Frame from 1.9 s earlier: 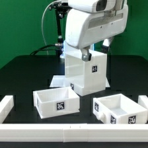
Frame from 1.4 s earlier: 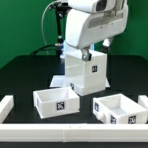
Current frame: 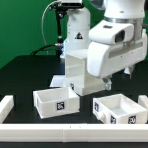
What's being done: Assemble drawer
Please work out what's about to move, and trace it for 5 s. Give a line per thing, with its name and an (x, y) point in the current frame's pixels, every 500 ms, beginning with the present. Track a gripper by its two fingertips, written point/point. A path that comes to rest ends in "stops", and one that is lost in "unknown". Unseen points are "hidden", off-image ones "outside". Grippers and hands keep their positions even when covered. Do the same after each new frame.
white drawer with round knob: (120, 110) (120, 110) (120, 110) (115, 106) (86, 84) (75, 74) (47, 68) (41, 68) (24, 79) (28, 84) (26, 87)
gripper: (110, 88)/(125, 81) (118, 102)/(131, 93) (121, 102)/(129, 97) (121, 99)/(122, 98) (89, 69)/(90, 69) (83, 64)/(84, 64) (52, 53)/(54, 53) (49, 56)/(50, 56) (32, 69)/(33, 69) (35, 73)/(36, 73) (34, 78)/(35, 78)

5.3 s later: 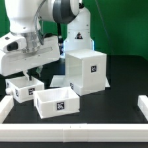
gripper: (32, 79)/(33, 78) (22, 78)/(39, 72) (26, 65)/(46, 60) (26, 66)/(46, 61) (34, 60)/(56, 58) (34, 61)/(56, 59) (44, 61)/(66, 60) (56, 61)/(79, 61) (58, 63)/(81, 63) (67, 64)/(85, 63) (67, 65)/(83, 65)

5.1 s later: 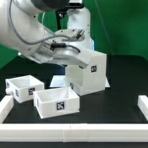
large white drawer housing: (85, 72) (85, 72) (85, 72) (85, 72) (85, 72) (85, 72) (85, 72) (85, 71) (82, 70) (84, 60) (84, 51)
gripper: (67, 66)/(83, 67) (68, 68)/(84, 69) (73, 69)/(87, 71) (72, 70)/(86, 73) (74, 74)/(85, 78) (76, 72)/(88, 76) (80, 72)/(92, 76) (83, 73)/(88, 74) (85, 73)/(86, 73) (86, 62)/(88, 62) (91, 58)/(93, 59)

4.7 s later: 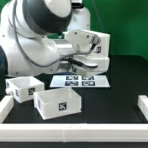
large white drawer housing: (86, 53) (82, 49) (86, 44) (93, 53) (103, 63) (101, 71) (99, 73) (98, 71) (98, 73) (99, 74) (100, 74)
gripper: (93, 56)/(95, 56) (92, 51)/(93, 51) (100, 38)/(102, 38) (114, 50)/(117, 50) (122, 56)/(125, 56) (119, 66)/(121, 66) (115, 68)/(118, 69) (109, 68)/(110, 68) (104, 71)/(105, 72) (104, 72)/(105, 73) (104, 75)/(105, 76)

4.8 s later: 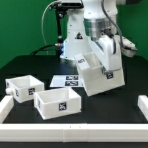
large white drawer housing: (100, 73) (100, 75) (100, 77) (100, 79) stops
gripper: (105, 72)/(105, 73) (106, 78)/(106, 79) (105, 75)/(109, 82) (105, 61)/(115, 68) (103, 60)/(119, 65) (105, 61)/(127, 62) (101, 62)/(122, 57) (102, 64)/(117, 57) (108, 69)/(107, 63) (104, 72)/(96, 67) (101, 79)/(97, 72)

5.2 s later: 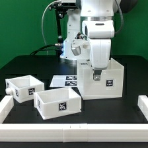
large white drawer housing: (100, 79) (101, 79) (101, 79) (93, 74) (98, 70) (85, 61) (84, 61) (89, 64) (94, 67) (97, 69) (98, 73)
gripper: (97, 79)/(94, 72) (95, 77)/(94, 75) (94, 76)/(94, 76) (85, 66)/(85, 66) (88, 62)/(88, 62) (83, 48)/(83, 48) (90, 46)/(90, 47) (95, 55)/(95, 55) (101, 57)/(102, 57) (104, 59)/(105, 60) (102, 56)/(107, 63)

